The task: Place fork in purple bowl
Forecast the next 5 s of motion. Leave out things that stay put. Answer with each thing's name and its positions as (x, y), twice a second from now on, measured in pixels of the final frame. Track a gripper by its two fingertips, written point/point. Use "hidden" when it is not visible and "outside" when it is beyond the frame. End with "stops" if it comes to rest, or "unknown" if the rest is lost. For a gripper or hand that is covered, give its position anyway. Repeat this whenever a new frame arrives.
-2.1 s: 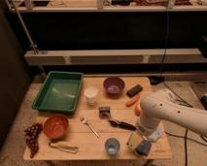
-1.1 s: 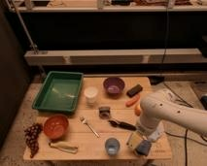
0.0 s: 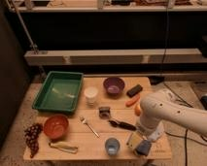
robot's right gripper: (146, 130)/(132, 148) (146, 130)/(132, 148) (144, 126)/(130, 144) (124, 101)/(111, 120) (100, 102)/(89, 122) (97, 104)/(86, 124) (94, 107)/(83, 127) (88, 114)/(79, 133) (90, 114)/(79, 132) (92, 117)/(81, 135) (92, 119)/(81, 136)

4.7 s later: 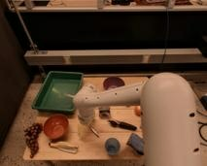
silver metal fork: (90, 127) (90, 127) (89, 128) (88, 129) (89, 113) (91, 109) (98, 99) (107, 86) (116, 72) (114, 67) (113, 68)
robot's right gripper: (92, 118)/(81, 135) (92, 121)/(82, 136) (89, 125)/(86, 131) (87, 127)/(86, 128) (90, 113)/(89, 115) (91, 108)/(90, 109) (96, 102)/(96, 103) (114, 86)/(113, 87) (117, 75)/(116, 76) (114, 69)/(113, 69) (113, 71)/(112, 71)

